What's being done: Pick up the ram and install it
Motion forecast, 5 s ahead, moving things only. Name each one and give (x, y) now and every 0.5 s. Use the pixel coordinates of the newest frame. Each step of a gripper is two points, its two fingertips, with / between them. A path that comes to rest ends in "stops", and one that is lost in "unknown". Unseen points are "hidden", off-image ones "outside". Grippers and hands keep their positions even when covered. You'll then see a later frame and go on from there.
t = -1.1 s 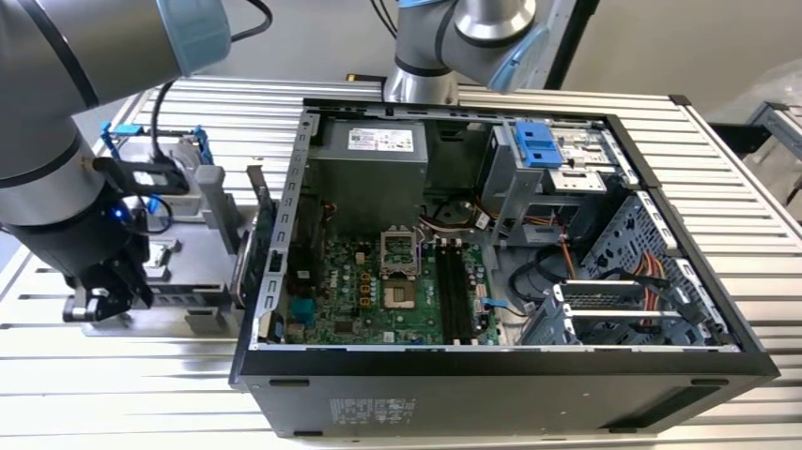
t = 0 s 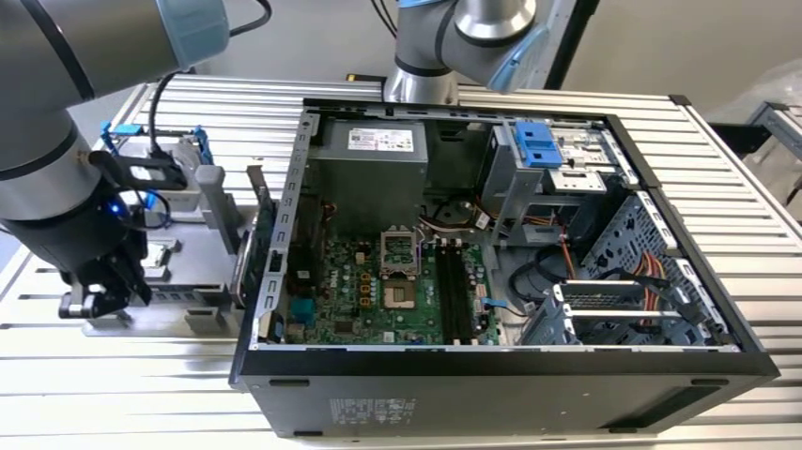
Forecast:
RAM stick: (143, 299) (142, 297) (140, 296) (139, 294) (138, 293) (138, 291) (136, 290) (134, 288) (133, 286) stops
gripper: (140, 300)/(140, 300) (139, 299)/(139, 299) (139, 297)/(139, 297) (138, 296)/(138, 296) (136, 294)/(136, 294) (135, 292)/(135, 292) (134, 291)/(134, 291) (132, 289)/(132, 289) (130, 286)/(130, 286) stops

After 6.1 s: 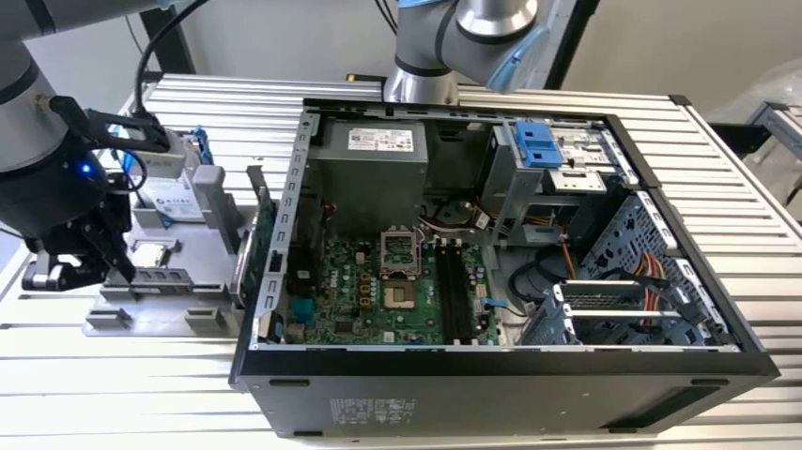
RAM stick: (127, 276) (125, 275) (124, 274) (123, 273) (121, 270) (120, 268) (118, 266) (116, 263) (114, 261) (112, 258) (110, 254)
gripper: (123, 277)/(123, 277) (121, 274)/(121, 274) (120, 273)/(120, 273) (120, 273)/(120, 273) (119, 272)/(119, 272) (117, 269)/(117, 269) (115, 266)/(115, 266) (113, 264)/(113, 264) (111, 262)/(111, 262) (109, 259)/(109, 259) (106, 255)/(106, 255)

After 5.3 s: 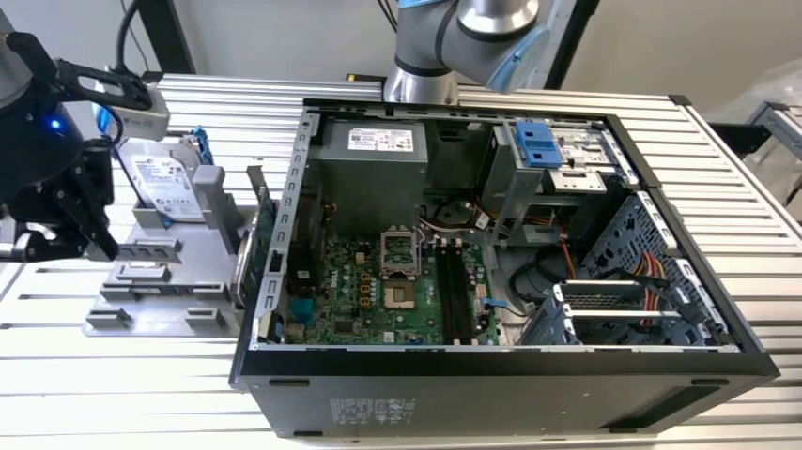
RAM stick: (109, 252) (107, 250) (105, 246) (102, 243) (98, 238) (95, 234) (92, 231) (90, 227) (88, 224) (86, 222) (83, 219)
gripper: (105, 254)/(105, 254) (103, 251)/(103, 251) (100, 248)/(100, 248) (97, 244)/(97, 244) (95, 240)/(95, 240) (92, 236)/(92, 236) (88, 233)/(88, 233) (86, 229)/(86, 229) (83, 226)/(83, 226) (81, 223)/(81, 223) (78, 220)/(78, 220)

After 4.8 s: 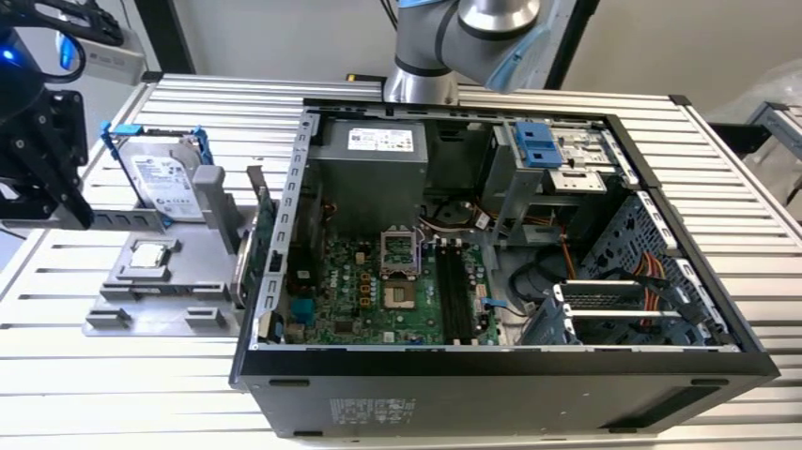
RAM stick: (84, 220) (82, 217) (81, 215) (83, 214) (86, 214) (88, 214) (95, 214) (103, 214) (111, 214) (119, 214) (128, 214)
gripper: (80, 221)/(80, 221) (77, 218)/(77, 218) (75, 215)/(75, 215) (75, 215)/(75, 215) (78, 215)/(78, 215) (85, 215)/(85, 215) (93, 215)/(93, 215) (100, 215)/(100, 215) (108, 215)/(108, 215) (117, 215)/(117, 215) (127, 215)/(127, 215)

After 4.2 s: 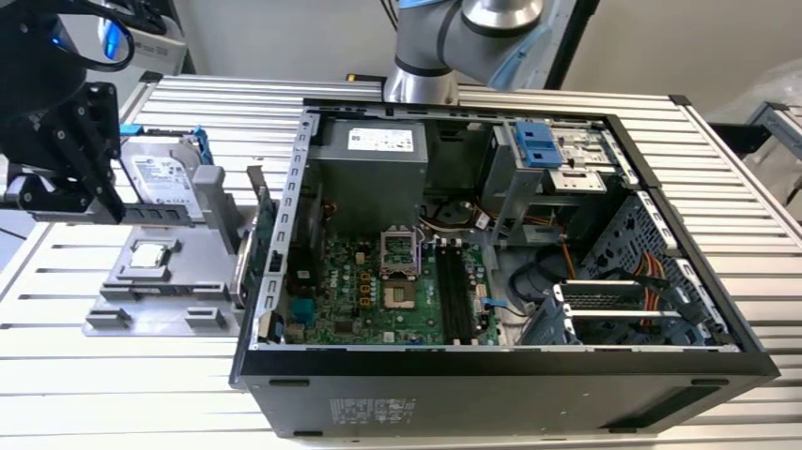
RAM stick: (114, 214) (123, 214) (132, 214) (141, 214) (150, 214) (159, 214) (169, 215) (178, 215) (184, 215) stops
gripper: (112, 215)/(112, 215) (121, 215)/(121, 215) (131, 215)/(131, 215) (140, 215)/(140, 215) (150, 215)/(150, 215) (160, 215)/(160, 215) (170, 216)/(170, 216) (180, 216)/(180, 216) (186, 216)/(186, 216) stops

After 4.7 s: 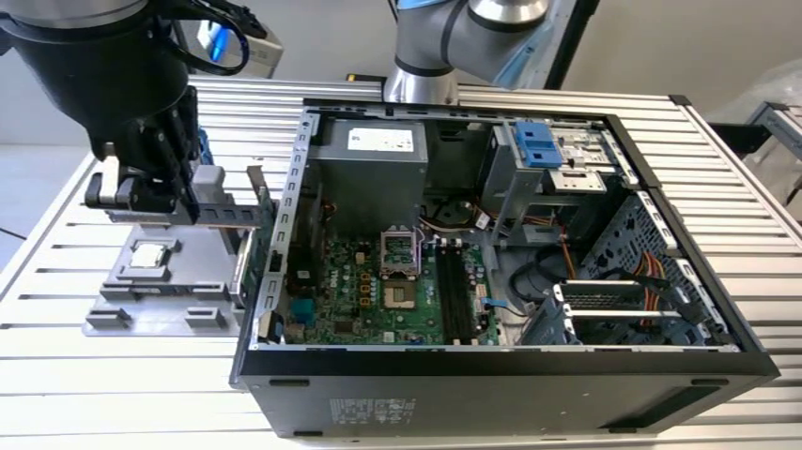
RAM stick: (186, 215) (188, 215) (190, 215) (192, 215) (195, 215) (203, 215) (212, 215) (221, 215) (233, 216) (243, 216) (254, 216)
gripper: (187, 216)/(187, 216) (190, 216)/(190, 216) (194, 216)/(194, 216) (195, 216)/(195, 216) (196, 216)/(196, 216) (204, 216)/(204, 216) (214, 216)/(214, 216) (224, 216)/(224, 216) (233, 216)/(233, 216) (244, 216)/(244, 216) (255, 216)/(255, 216)

